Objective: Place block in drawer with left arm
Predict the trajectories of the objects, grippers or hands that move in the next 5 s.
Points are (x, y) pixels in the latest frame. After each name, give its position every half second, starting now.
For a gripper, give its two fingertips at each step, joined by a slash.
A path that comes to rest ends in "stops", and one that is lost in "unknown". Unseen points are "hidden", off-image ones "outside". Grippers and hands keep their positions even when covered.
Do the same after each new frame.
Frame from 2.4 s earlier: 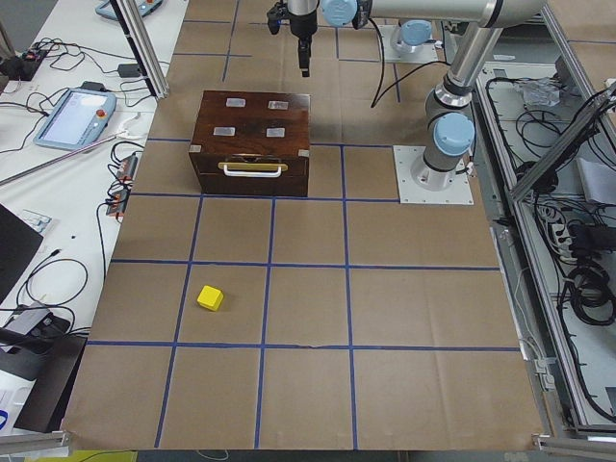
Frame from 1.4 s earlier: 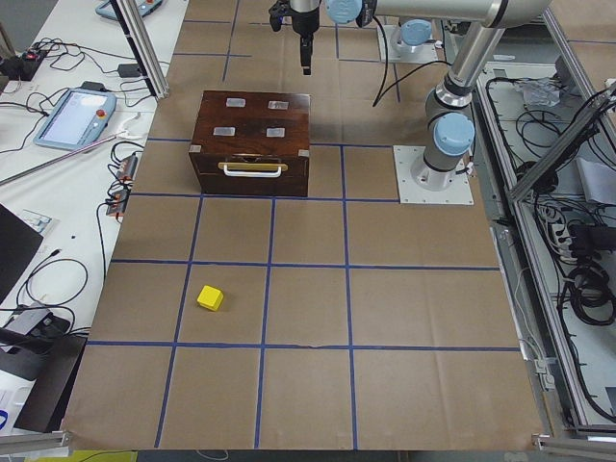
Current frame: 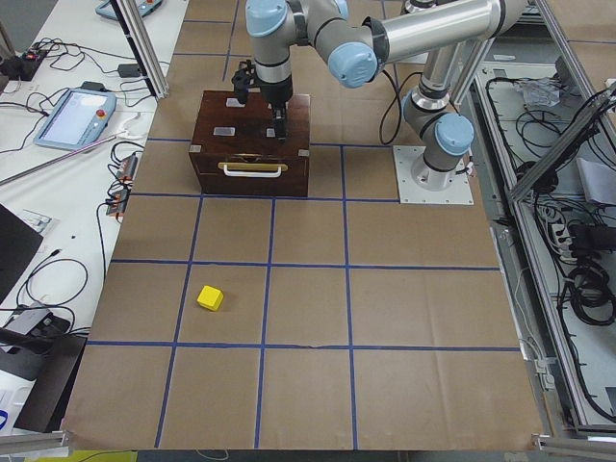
robot's left gripper: (282, 143)/(281, 119) (268, 178)/(268, 152) (261, 195)/(260, 167) (254, 202)/(254, 175) (248, 200)/(248, 172) (250, 200)/(250, 173) (248, 197)/(248, 169) (249, 198)/(249, 171) (249, 200)/(250, 172) stops

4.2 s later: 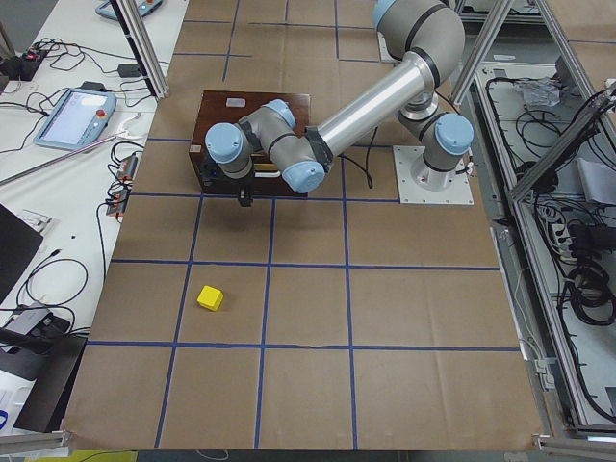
wooden drawer with white handle: (251, 150) (251, 151) (251, 153) (251, 161) (250, 170) (249, 179) (249, 182) (249, 186) stops
robot's left gripper: (250, 200)/(250, 172) (251, 201)/(251, 174) (251, 204)/(252, 177) (252, 213)/(253, 186) (254, 223)/(254, 197) (257, 233)/(257, 206) (259, 240)/(259, 213) (260, 242)/(259, 215) (251, 247)/(251, 218) (223, 269)/(225, 240) (199, 294)/(207, 265)

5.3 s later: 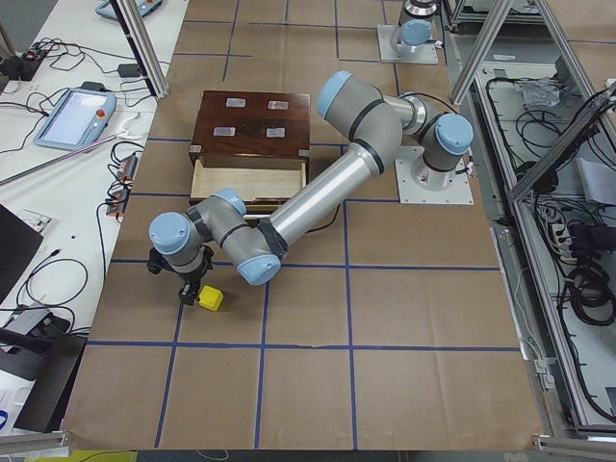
yellow block: (210, 297) (210, 297) (210, 297) (209, 291) (210, 261) (231, 220) (252, 178) (256, 180) (256, 184) stops
robot's left gripper: (197, 299)/(210, 271) (199, 307)/(215, 280) (204, 309)/(216, 285) (200, 302)/(208, 286) (205, 265)/(212, 247) (232, 200)/(237, 183) (253, 185)/(255, 169) (257, 191)/(259, 175) (253, 192)/(255, 177) (251, 194)/(254, 173) (244, 181)/(248, 158)

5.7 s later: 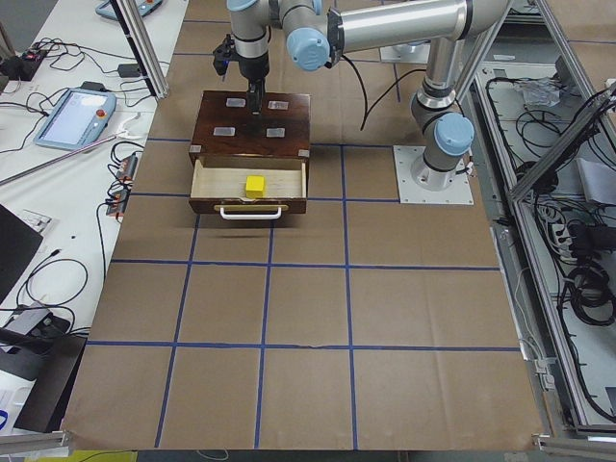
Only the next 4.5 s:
robot's left gripper: (257, 122)/(261, 100) (272, 91)/(276, 72) (282, 85)/(287, 66) (279, 88)/(284, 69) stops

